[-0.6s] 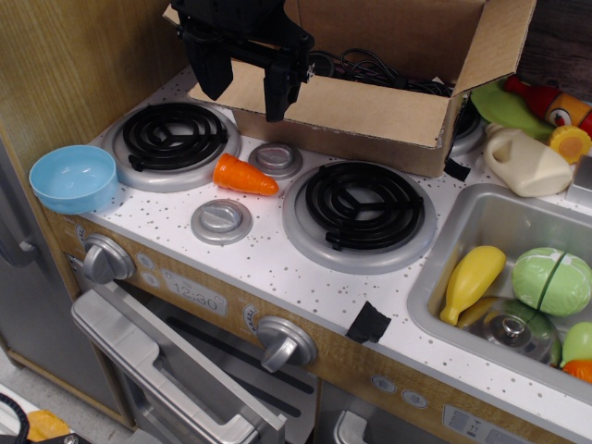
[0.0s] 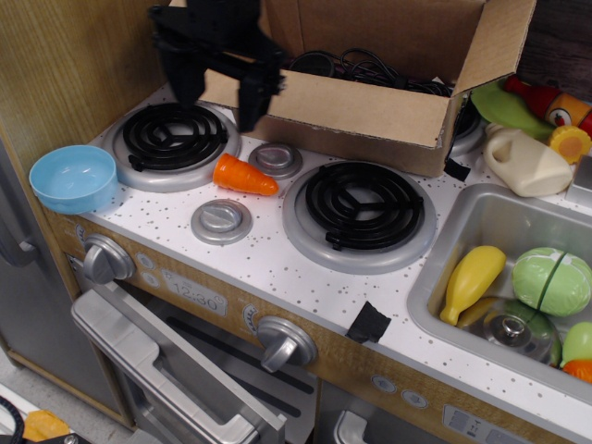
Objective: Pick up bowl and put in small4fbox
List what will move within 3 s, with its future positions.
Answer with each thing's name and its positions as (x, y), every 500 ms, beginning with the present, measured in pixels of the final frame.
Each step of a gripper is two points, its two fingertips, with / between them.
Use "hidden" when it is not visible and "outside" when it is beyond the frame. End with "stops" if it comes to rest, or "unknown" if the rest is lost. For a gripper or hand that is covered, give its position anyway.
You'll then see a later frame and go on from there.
light blue bowl: (74, 179) (74, 179) (74, 179) (68, 183) (62, 186) (74, 143) (89, 100)
black robot gripper: (187, 108)/(245, 131) (136, 136)/(189, 161) (85, 164)/(133, 191) (87, 181)/(118, 200) (88, 198)/(103, 209) (106, 162)/(116, 171) (123, 118)/(135, 129)

